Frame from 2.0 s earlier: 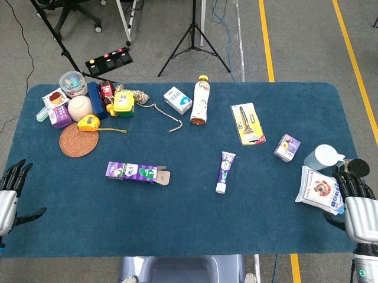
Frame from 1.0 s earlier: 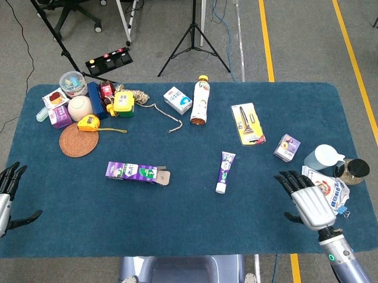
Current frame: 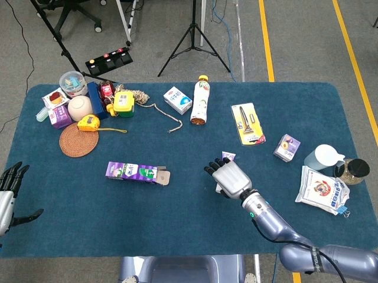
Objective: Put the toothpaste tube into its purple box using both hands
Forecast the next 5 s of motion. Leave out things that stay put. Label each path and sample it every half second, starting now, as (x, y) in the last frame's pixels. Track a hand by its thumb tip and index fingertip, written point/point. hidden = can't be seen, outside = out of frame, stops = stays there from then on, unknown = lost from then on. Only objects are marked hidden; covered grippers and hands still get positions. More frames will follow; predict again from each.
purple toothpaste tube: (225, 172) (225, 172) (228, 173) (234, 173) (237, 173) (237, 173) (237, 173) (231, 169) (234, 172) stops
right robot hand: (221, 192)/(204, 169) (218, 184)/(202, 164) (222, 181)/(209, 162) (233, 181)/(225, 164) (248, 182)/(241, 164) (250, 193)/(243, 175) (245, 200)/(237, 182) (224, 195)/(218, 177) (226, 190)/(218, 171) (232, 186)/(214, 157) (233, 185)/(214, 162)

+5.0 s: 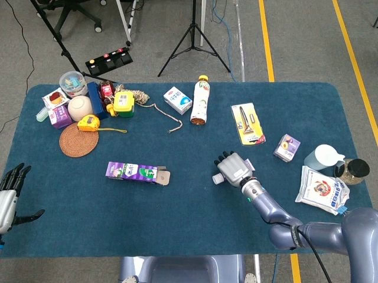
purple toothpaste tube: (234, 172) (234, 172) (234, 172) (236, 169) (245, 168) (265, 172) (276, 174) (281, 176) (280, 178) (276, 178) (264, 177)
long purple toothpaste box: (137, 173) (137, 173) (137, 173) (137, 173) (137, 173) (137, 173) (137, 173) (137, 173) (138, 173) (140, 170) (156, 169)
left robot hand: (44, 210)/(31, 166) (46, 210)/(33, 167) (47, 210)/(35, 167) (48, 211)/(37, 168) (61, 203)/(59, 160) (93, 193)/(104, 155) (112, 190)/(129, 155) (121, 187)/(140, 157) (127, 185)/(141, 163) (131, 181)/(143, 160) (146, 179)/(159, 158)
right robot hand: (233, 185)/(214, 162) (233, 182)/(219, 160) (234, 179)/(222, 162) (238, 176)/(227, 162) (247, 176)/(235, 159) (261, 179)/(252, 162) (270, 180)/(263, 163) (276, 181)/(268, 165) (276, 183)/(268, 167) (271, 184)/(264, 167) (259, 183)/(251, 166)

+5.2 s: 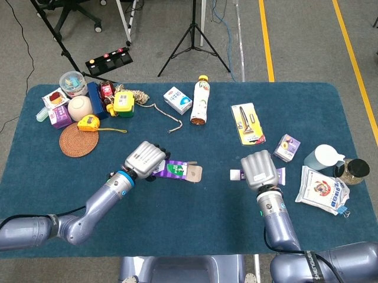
purple toothpaste tube: (258, 176) (248, 177) (246, 177) (240, 179) (234, 180) (233, 178) (232, 177) (227, 177) (223, 175) (221, 172) (221, 166)
long purple toothpaste box: (165, 169) (178, 171) (181, 173) (182, 172) (185, 173) (186, 173) (189, 175) (190, 176) (190, 175) (193, 173) (196, 169)
left robot hand: (155, 178)/(169, 157) (167, 180)/(182, 158) (171, 182)/(185, 160) (172, 181)/(186, 159) (175, 182)/(188, 160) (176, 183)/(190, 160) (179, 184)/(193, 162) (182, 185)/(195, 163) (185, 185)/(195, 163) (187, 183)/(195, 162) (188, 179)/(192, 159)
right robot hand: (252, 182)/(245, 165) (242, 184)/(234, 167) (241, 183)/(233, 166) (234, 185)/(226, 168) (228, 186)/(219, 169) (225, 186)/(216, 169) (221, 186)/(212, 169) (217, 186)/(207, 169) (216, 185)/(207, 158) (220, 178)/(210, 140) (239, 163)/(231, 119)

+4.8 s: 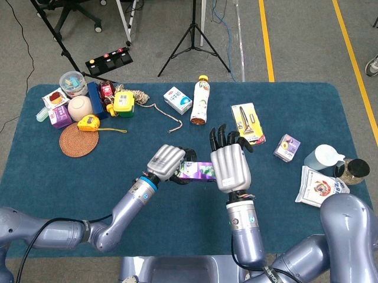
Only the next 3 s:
purple toothpaste tube: (220, 170) (222, 160) (191, 128) hidden hidden hidden hidden
long purple toothpaste box: (197, 170) (194, 166) (171, 149) (172, 153) (169, 164) (167, 173) (167, 175)
left robot hand: (189, 181)/(194, 161) (187, 177)/(188, 157) (166, 162)/(163, 144) (167, 167)/(164, 148) (162, 175)/(164, 157) (157, 183)/(168, 156) (138, 185)/(149, 148)
right robot hand: (223, 172)/(213, 130) (262, 151)/(258, 103) (304, 147)/(305, 105) (303, 152)/(304, 111) (304, 159)/(304, 120) (306, 167)/(305, 126) (301, 176)/(300, 134)

